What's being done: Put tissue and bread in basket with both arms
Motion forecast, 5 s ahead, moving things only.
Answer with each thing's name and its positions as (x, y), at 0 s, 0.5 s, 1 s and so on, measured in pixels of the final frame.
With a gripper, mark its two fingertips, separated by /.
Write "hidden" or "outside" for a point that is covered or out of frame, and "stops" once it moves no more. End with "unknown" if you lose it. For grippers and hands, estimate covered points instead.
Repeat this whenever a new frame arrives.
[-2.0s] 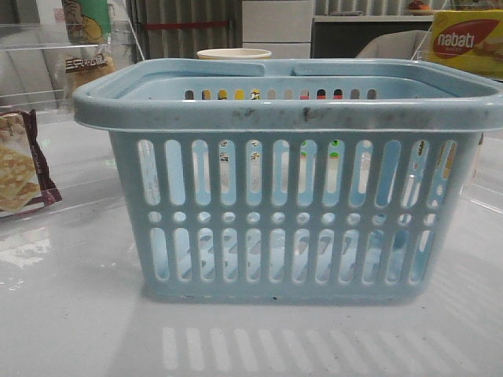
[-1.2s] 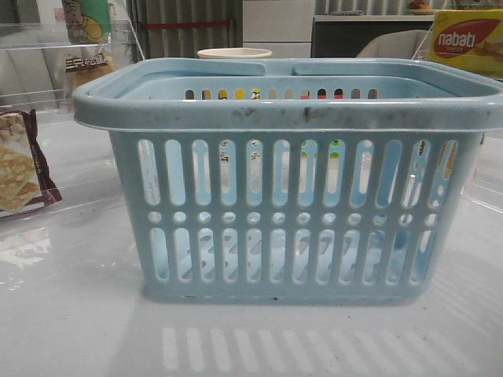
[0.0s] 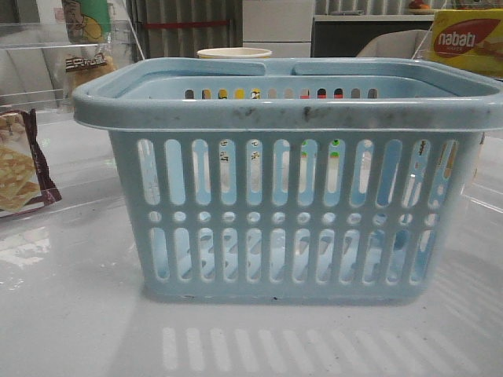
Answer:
bread in clear wrapper: (89, 79) (89, 79) (89, 79) (89, 79) (89, 79) (89, 79) (89, 78) (93, 76) (99, 71) (102, 43) (133, 17)
black tissue pack: hidden hidden hidden (352, 81) (379, 254) stops
left gripper: outside outside outside outside outside outside (40, 50)/(100, 54) (70, 67)/(106, 68) (90, 75)/(105, 71) outside outside

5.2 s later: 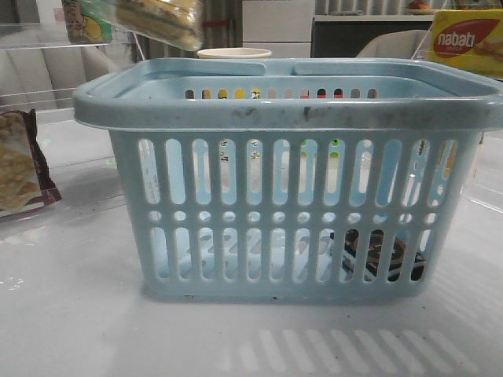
bread in clear wrapper: (156, 14) (266, 137) (266, 220) stops

